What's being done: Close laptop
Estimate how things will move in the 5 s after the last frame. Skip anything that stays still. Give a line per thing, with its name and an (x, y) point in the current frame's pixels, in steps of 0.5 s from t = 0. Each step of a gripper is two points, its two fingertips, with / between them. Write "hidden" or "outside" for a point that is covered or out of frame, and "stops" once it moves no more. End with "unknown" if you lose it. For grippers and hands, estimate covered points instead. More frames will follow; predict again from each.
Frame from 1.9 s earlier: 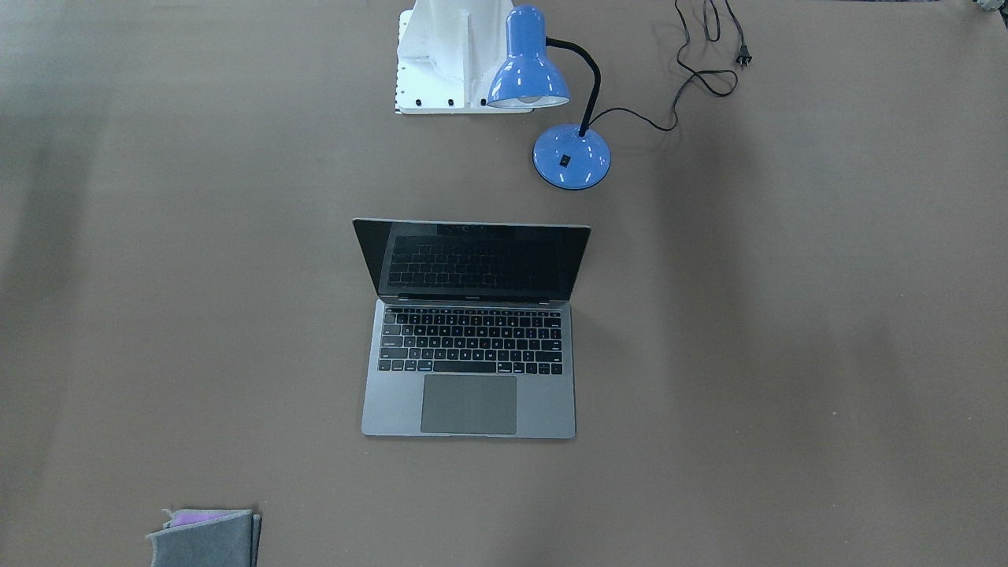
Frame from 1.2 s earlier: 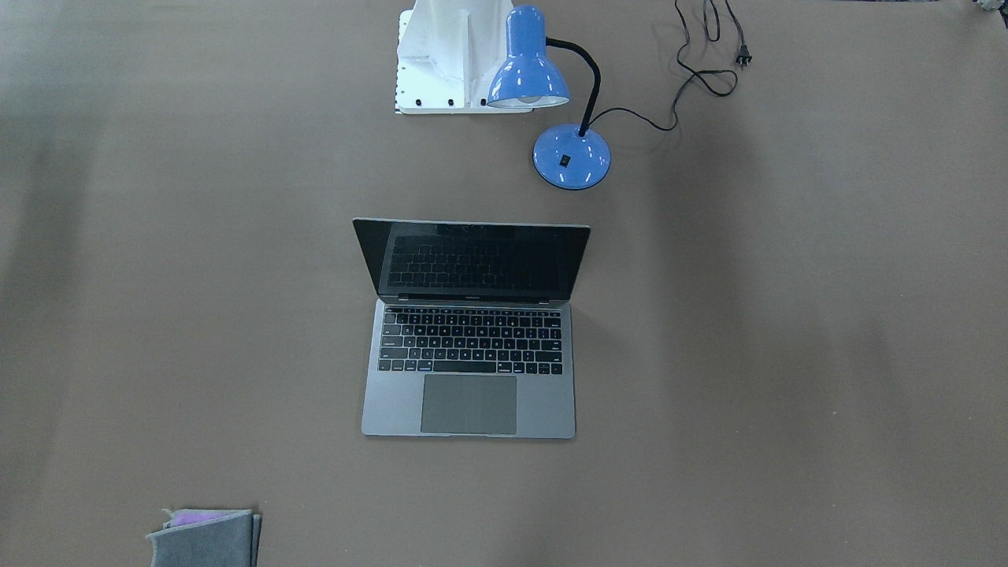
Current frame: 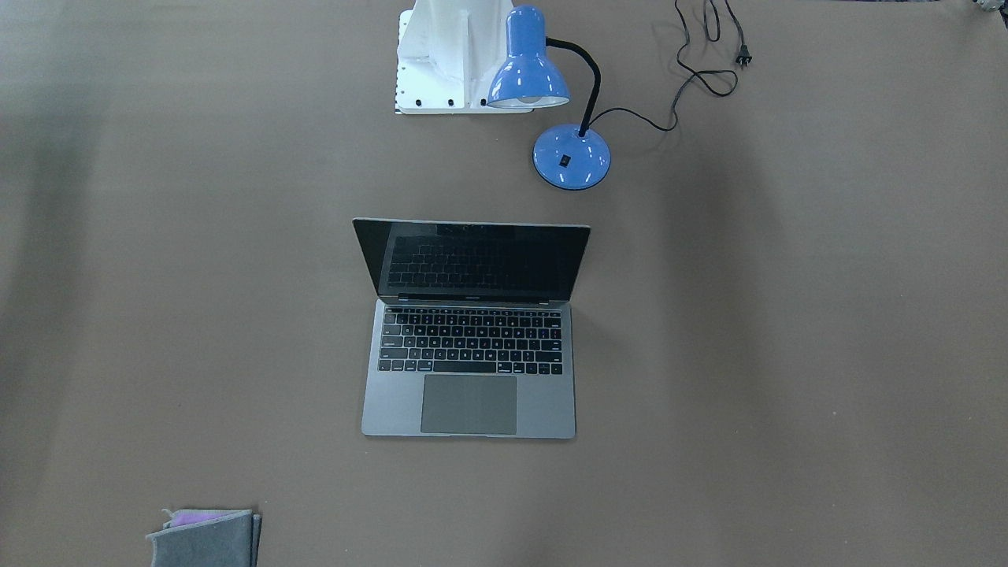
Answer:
silver laptop: (471, 328) (471, 328) (471, 328) (471, 328) (471, 328) (471, 328) (471, 328) (471, 329) (470, 340) (470, 354) (469, 363)
robot's left gripper: outside outside/(974, 215) (861, 229)/(819, 200) (730, 191)/(709, 172) (622, 164)/(622, 164) (567, 177)/(567, 177) (553, 197)/(553, 197) (548, 209)/(548, 209) (553, 227)/(553, 227) (567, 265)/(567, 265) (568, 305)/(568, 305)
robot's right gripper: outside outside (58, 212)/(2, 233) (169, 158)/(140, 170) (252, 159)/(252, 159) (343, 168)/(343, 168) (381, 188)/(381, 188) (384, 216)/(384, 216) (373, 232)/(373, 232) (378, 246)/(378, 246) (375, 293)/(375, 293)

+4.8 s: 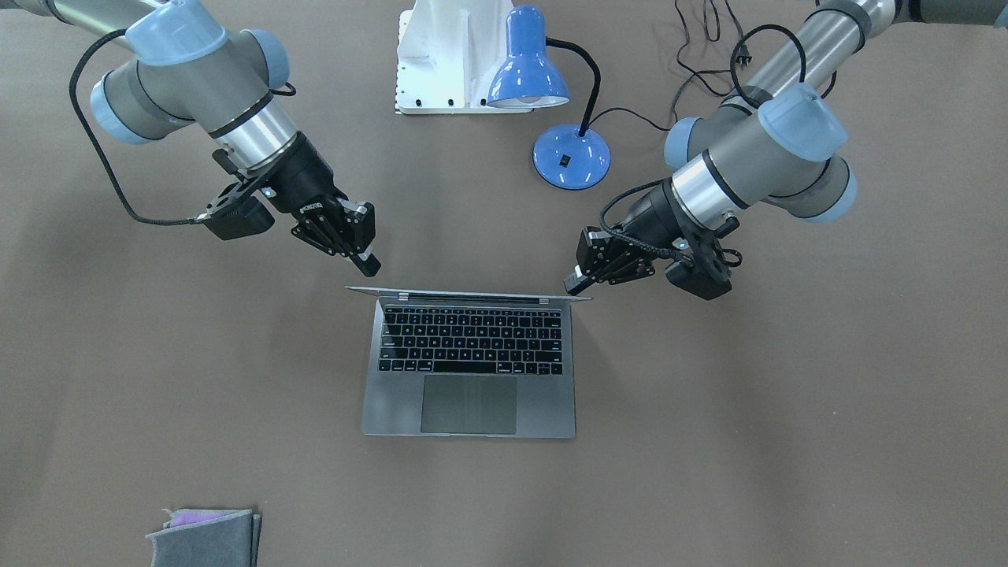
robot's left gripper: (566, 290)/(566, 290) (569, 332)/(569, 332) (574, 383)/(574, 383) (555, 415)/(555, 415) (553, 402)/(553, 402) (669, 344)/(655, 343) (887, 303)/(823, 290) outside/(977, 231) outside outside outside
robot's right gripper: (376, 271)/(376, 271) (369, 328)/(369, 328) (366, 377)/(366, 377) (365, 404)/(365, 404) (349, 392)/(349, 392) (226, 365)/(207, 363) (57, 278)/outside outside outside outside outside

